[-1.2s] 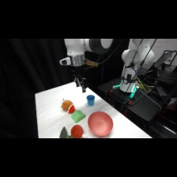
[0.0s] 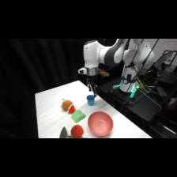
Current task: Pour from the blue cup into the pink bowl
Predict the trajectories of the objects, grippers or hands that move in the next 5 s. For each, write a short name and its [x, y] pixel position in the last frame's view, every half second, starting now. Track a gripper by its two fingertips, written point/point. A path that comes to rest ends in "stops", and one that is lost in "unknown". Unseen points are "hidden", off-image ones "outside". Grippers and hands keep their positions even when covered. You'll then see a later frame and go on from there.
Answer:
blue cup: [91, 100] [91, 100] [91, 101] [92, 101] [93, 101] [95, 93] [101, 94] [112, 111] [115, 124] [117, 118] [117, 113]
gripper: [90, 91]/[95, 97] [92, 95]/[95, 101] [92, 99]/[95, 105] [92, 103]/[93, 104] [94, 103]/[94, 103] [96, 94]/[97, 94] [103, 95]/[103, 96] [119, 112]/[120, 113] [121, 125]/[122, 125] [119, 117]/[120, 117] [121, 109]/[122, 109]

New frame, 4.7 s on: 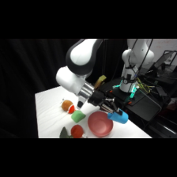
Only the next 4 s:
blue cup: [118, 116] [116, 112] [102, 109] [91, 97] [84, 95] [84, 99] [85, 100] stops
gripper: [121, 114]/[122, 113] [118, 110]/[119, 109] [105, 107]/[106, 107] [93, 95]/[93, 95] [85, 96]/[85, 96] [83, 100]/[83, 100] [84, 101]/[84, 102] [85, 101]/[84, 103] [85, 96]/[84, 103]

